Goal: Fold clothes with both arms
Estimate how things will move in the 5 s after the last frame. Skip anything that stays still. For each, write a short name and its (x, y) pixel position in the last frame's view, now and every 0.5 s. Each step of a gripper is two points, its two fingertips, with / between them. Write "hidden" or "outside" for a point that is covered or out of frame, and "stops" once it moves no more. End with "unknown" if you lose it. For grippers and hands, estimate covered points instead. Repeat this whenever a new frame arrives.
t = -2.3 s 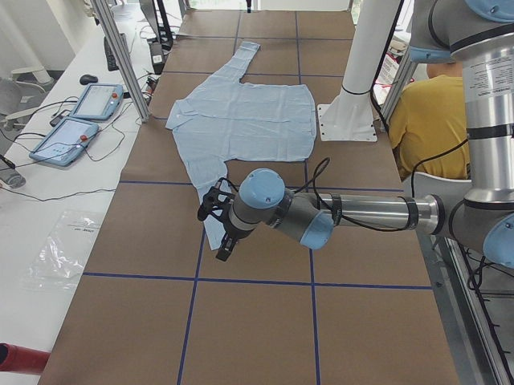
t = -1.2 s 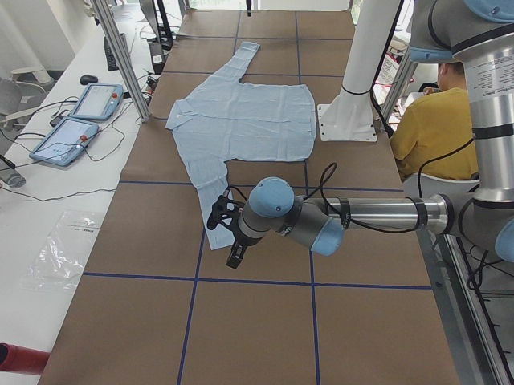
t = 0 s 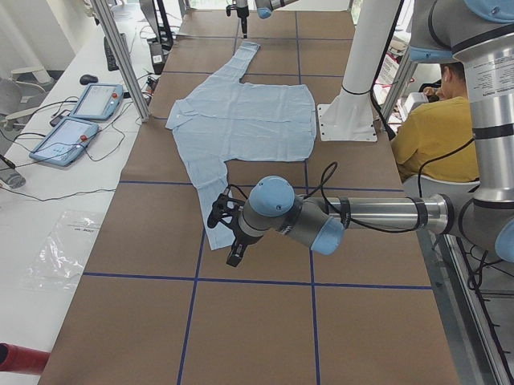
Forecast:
robot's left gripper: (231, 258)/(242, 231) (232, 256)/(243, 229) (231, 255)/(243, 228) (231, 255)/(243, 228) (231, 254)/(243, 228) (231, 250)/(243, 224) (230, 249)/(242, 223) (229, 248)/(242, 222) (229, 248)/(241, 222) (225, 243)/(235, 217) (215, 248)/(224, 223)
robot's right gripper: (246, 40)/(246, 34) (245, 43)/(245, 38) (246, 44)/(247, 39) (246, 44)/(246, 42) (243, 43)/(243, 43) (239, 42)/(239, 42) (232, 63)/(232, 63) (218, 91)/(218, 91) (208, 108)/(209, 108) (209, 115)/(210, 115) (208, 120)/(219, 116)

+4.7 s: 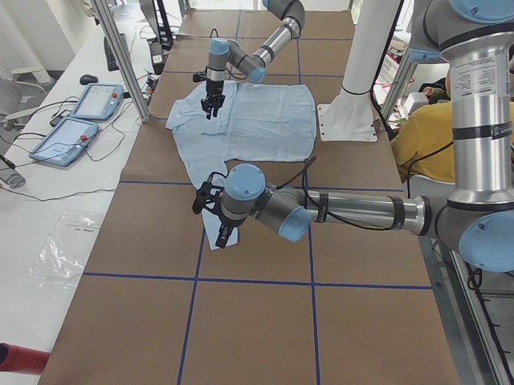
robot's left gripper: (222, 241)/(232, 215) (209, 253)/(217, 229) (204, 255)/(211, 234) (210, 249)/(215, 231) (213, 249)/(218, 233) (214, 249)/(218, 234) (215, 248)/(218, 238) (216, 243)/(216, 241) (213, 220)/(213, 220) (215, 157)/(215, 157) (236, 102)/(236, 101)
robot's right gripper: (209, 119)/(214, 117) (210, 117)/(222, 113) (221, 104)/(233, 101) (222, 102)/(234, 99) (222, 102)/(234, 99) (222, 102)/(234, 99) (222, 102)/(234, 99) (222, 102)/(234, 99) (220, 96)/(232, 94) (220, 69)/(231, 67) (222, 48)/(230, 46)

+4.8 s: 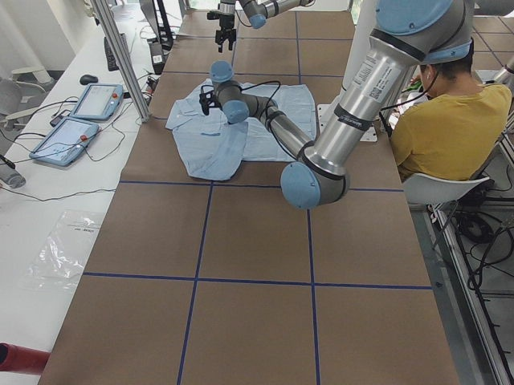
robot's left gripper: (231, 121)/(231, 121) (235, 86)/(235, 86) (239, 76)/(236, 69) (247, 79)/(241, 61) (250, 102)/(247, 83) (258, 122)/(256, 102) stops
robot's right gripper: (221, 53)/(231, 51) (222, 45)/(230, 43) (227, 49)/(235, 46) (253, 66)/(261, 62) (276, 77)/(285, 72) (289, 83)/(299, 79) (299, 85)/(308, 79) (305, 88)/(313, 83) (304, 88)/(311, 84) (303, 88)/(308, 86) (305, 87)/(305, 87)

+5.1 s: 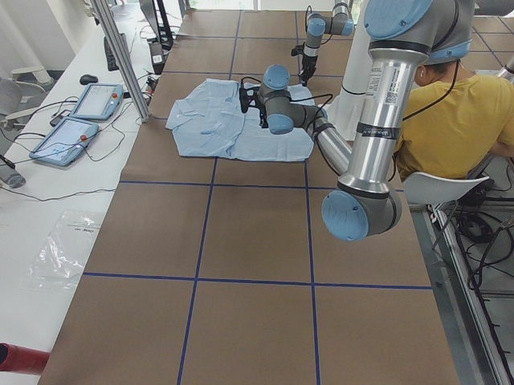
robot's left gripper: (261, 124)/(258, 103) (289, 143)/(284, 125) (311, 157)/(305, 143) (313, 161)/(308, 150) (312, 163)/(307, 154) (310, 163)/(306, 156) (303, 158)/(303, 158) (304, 149)/(304, 149) (306, 156)/(304, 152) (308, 162)/(304, 153) (306, 162)/(303, 154)

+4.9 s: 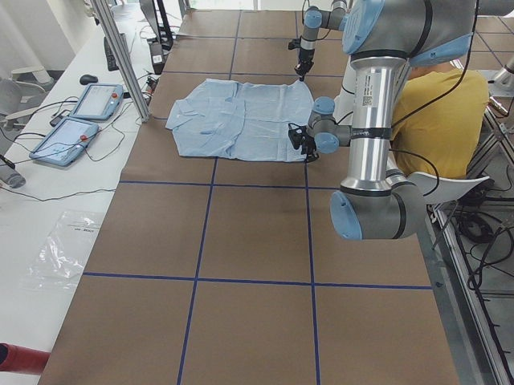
light blue long-sleeved shirt: (243, 121) (243, 121) (242, 120) (241, 118) (237, 118) (234, 117) (228, 118) (222, 119) (216, 119) stops
robot's left gripper: (307, 162)/(303, 154) (305, 161)/(302, 155) (301, 153)/(301, 153) (308, 138)/(308, 138) (311, 124)/(311, 124) (290, 111)/(290, 111) (246, 116)/(246, 116) (213, 127)/(213, 127) (189, 137)/(189, 137) (181, 145)/(181, 145) (182, 147)/(182, 146)
robot's right gripper: (302, 81)/(302, 81) (302, 81)/(302, 81) (302, 81)/(302, 81) (302, 78)/(302, 78) (302, 68)/(302, 68) (284, 59)/(284, 59) (257, 56)/(257, 56) (229, 61)/(229, 61) (208, 72)/(208, 72) (205, 77)/(205, 77) (204, 78)/(205, 78)

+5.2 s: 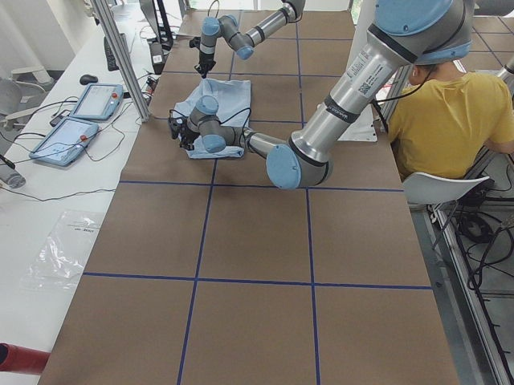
light blue long-sleeved shirt: (214, 120) (214, 120) (214, 120) (214, 120) (214, 120) (214, 120) (228, 111) (247, 105) (268, 104) (278, 103) (278, 103)
robot's left gripper: (182, 149)/(182, 146) (186, 153)/(184, 139) (187, 156)/(186, 141) (188, 158)/(186, 143) (188, 158)/(186, 143) (188, 157)/(186, 142) (191, 153)/(189, 138) (208, 145)/(206, 130) (229, 133)/(226, 118) (256, 125)/(250, 108) (271, 133)/(265, 117)
robot's right gripper: (203, 77)/(209, 75) (226, 72)/(237, 68) (236, 80)/(248, 77) (240, 83)/(251, 80) (242, 84)/(251, 82) (248, 82)/(249, 82) (266, 76)/(266, 76) (302, 72)/(302, 72) (333, 76)/(335, 74) (315, 77)/(327, 69) (272, 75)/(287, 72)

